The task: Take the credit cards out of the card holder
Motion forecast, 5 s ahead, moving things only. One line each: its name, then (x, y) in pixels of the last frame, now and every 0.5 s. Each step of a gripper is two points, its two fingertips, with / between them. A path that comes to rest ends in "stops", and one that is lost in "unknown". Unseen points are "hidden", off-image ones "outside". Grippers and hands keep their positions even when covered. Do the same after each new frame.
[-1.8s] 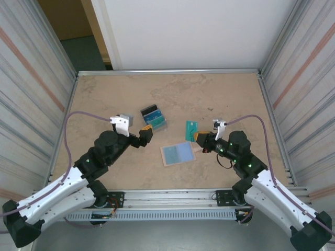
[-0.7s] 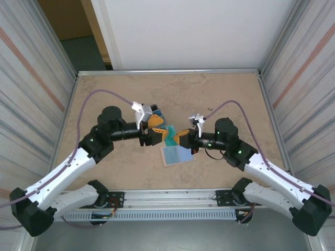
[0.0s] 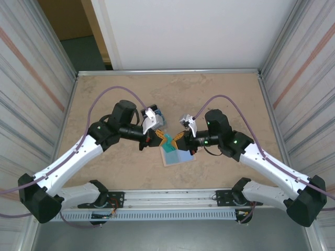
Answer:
teal credit card: (167, 143) (162, 130) (159, 120) (158, 119) (156, 118) (158, 135) (162, 137) (158, 123) (155, 118) stops
robot's left gripper: (166, 140)/(166, 140) (159, 128)/(159, 128) (155, 117)/(155, 117) (155, 116)/(155, 116) (152, 116)/(158, 121) (155, 122)/(159, 130) (160, 136)/(160, 136) (156, 123)/(156, 123) (155, 116)/(155, 116) (157, 117)/(157, 117) (157, 118)/(157, 119)
robot's right gripper: (171, 141)/(171, 141) (172, 129)/(177, 126) (162, 125)/(165, 122) (161, 121)/(161, 120) (159, 124)/(159, 124) (160, 138)/(160, 138) (164, 139)/(164, 139) (168, 135)/(174, 129) (185, 123)/(200, 118) (187, 122)/(203, 119) (188, 121)/(203, 119)

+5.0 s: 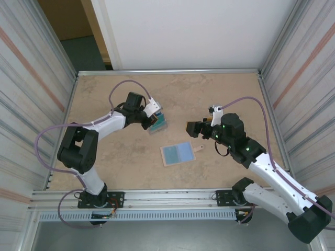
robot's left gripper: (157, 118)/(157, 119) (156, 116)/(157, 118) (154, 112)/(158, 117) (131, 115)/(147, 125) (120, 123)/(138, 127) (119, 124)/(137, 127) (119, 125)/(137, 127) (119, 125)/(138, 128) (119, 125)/(138, 128) (125, 125)/(143, 130) (135, 124)/(153, 133)
robot's right gripper: (188, 121)/(203, 119) (188, 122)/(203, 120) (186, 125)/(202, 123) (176, 143)/(187, 140) (169, 154)/(176, 151) (166, 157)/(174, 154) (165, 159)/(174, 155) (166, 160)/(175, 156) (168, 158)/(175, 155) (173, 155)/(177, 154) (180, 151)/(184, 150)

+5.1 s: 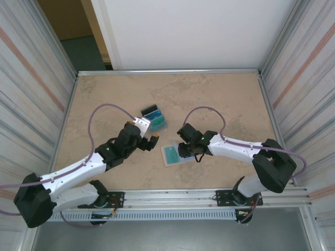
robot's left gripper: (138, 124)/(155, 134) (148, 132)/(163, 144) (153, 139)/(167, 151) stops
robot's right gripper: (181, 150)/(186, 150) (188, 149)/(193, 149) (188, 145)/(194, 145) (179, 148)/(182, 149) (177, 150)/(180, 151) (177, 152)/(179, 153) (175, 153)/(177, 154) (176, 153)/(177, 153) (177, 153)/(177, 153) (177, 152)/(177, 152) (179, 150)/(179, 150)

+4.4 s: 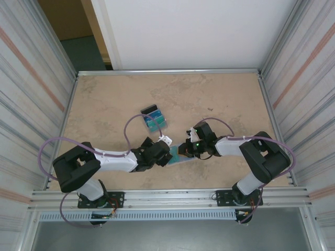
teal credit card: (173, 154) (174, 154) (175, 154) (175, 153) (175, 153) (174, 152) (174, 152) (178, 152) (182, 147) (180, 145) (174, 147)
robot's left gripper: (153, 141)/(167, 153) (153, 141)/(167, 153) (154, 140)/(168, 152) (157, 138)/(171, 150) (157, 139)/(171, 152) (157, 140)/(171, 152) (157, 140)/(171, 152) (156, 140)/(170, 152) (151, 132)/(167, 144) (150, 123)/(165, 135) (165, 132)/(170, 144)
robot's right gripper: (177, 152)/(177, 152) (178, 151)/(178, 151) (180, 151)/(180, 151) (180, 151)/(180, 151) (181, 150)/(181, 150) (181, 150)/(181, 150) (176, 151)/(177, 151) (181, 151)/(181, 151) (184, 146)/(184, 146) (184, 141)/(184, 141) (176, 146)/(176, 146)

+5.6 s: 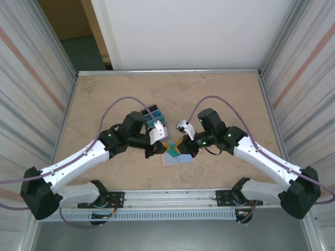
teal credit card: (172, 148) (164, 139) (157, 129) (159, 124) (160, 126) (164, 136) (167, 145) (167, 145) (163, 134) (155, 120) (155, 118)
robot's left gripper: (170, 147)/(170, 148) (161, 139)/(161, 139) (154, 130)/(154, 130) (156, 126)/(156, 126) (155, 125)/(157, 126) (147, 119)/(155, 127) (163, 134)/(167, 144) (167, 144)/(167, 144) (160, 132)/(160, 132) (154, 117)/(154, 117) (157, 114)/(157, 114)
robot's right gripper: (174, 147)/(174, 147) (178, 140)/(186, 131) (171, 129)/(177, 126) (164, 126)/(166, 123) (163, 125)/(163, 125) (168, 136)/(168, 136) (169, 145)/(169, 145) (171, 145)/(171, 145) (177, 141)/(186, 129) (191, 125)/(207, 118) (197, 120)/(214, 117)

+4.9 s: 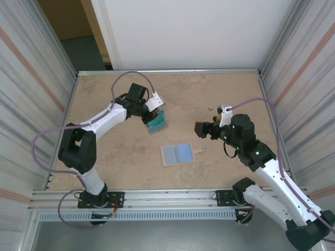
robot's left gripper: (157, 114)/(157, 114) (157, 115)/(157, 115) (158, 118)/(158, 118) (157, 117)/(158, 119) (139, 112)/(148, 120) (102, 117)/(122, 121) (89, 126)/(110, 125) (93, 124)/(113, 123) (99, 121)/(118, 122) (105, 119)/(123, 122) (104, 113)/(122, 116)
robot's right gripper: (197, 121)/(213, 117) (200, 120)/(217, 119) (200, 120)/(217, 119) (201, 120)/(218, 119) (219, 120)/(239, 123) (227, 123)/(247, 128) (229, 126)/(249, 131) (232, 126)/(251, 132) (232, 126)/(251, 132) (233, 126)/(252, 133) (236, 124)/(254, 132)

